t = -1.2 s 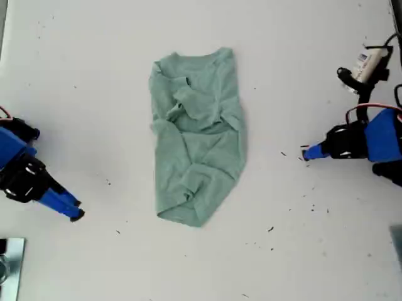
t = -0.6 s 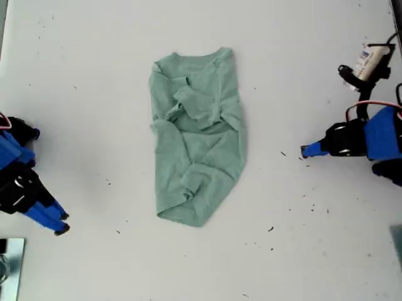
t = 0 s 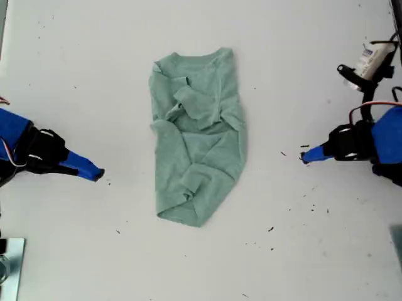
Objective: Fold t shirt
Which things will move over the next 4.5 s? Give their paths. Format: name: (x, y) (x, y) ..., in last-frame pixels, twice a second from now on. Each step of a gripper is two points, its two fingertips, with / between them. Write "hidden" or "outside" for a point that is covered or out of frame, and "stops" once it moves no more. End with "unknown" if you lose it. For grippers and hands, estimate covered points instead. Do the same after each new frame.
mint green t-shirt: (196, 135) (196, 135) (196, 135) (196, 135) (196, 135) (196, 135) (195, 135) (197, 120) (197, 117) (197, 117)
robot's left gripper: (92, 177)/(92, 177) (103, 207)/(106, 207) (132, 192)/(149, 200) (147, 185)/(167, 193) (160, 197)/(161, 198) (173, 232)/(173, 232) (181, 173)/(181, 174) (176, 108)/(196, 111) (117, 69)/(127, 64) (103, 148)/(103, 148)
robot's right gripper: (309, 156)/(307, 156) (259, 176)/(252, 178) (235, 187)/(211, 195) (224, 189)/(202, 195) (228, 194)/(226, 195) (233, 214)/(232, 214) (223, 155)/(222, 155) (214, 88)/(192, 91) (282, 64)/(268, 59) (308, 140)/(306, 139)

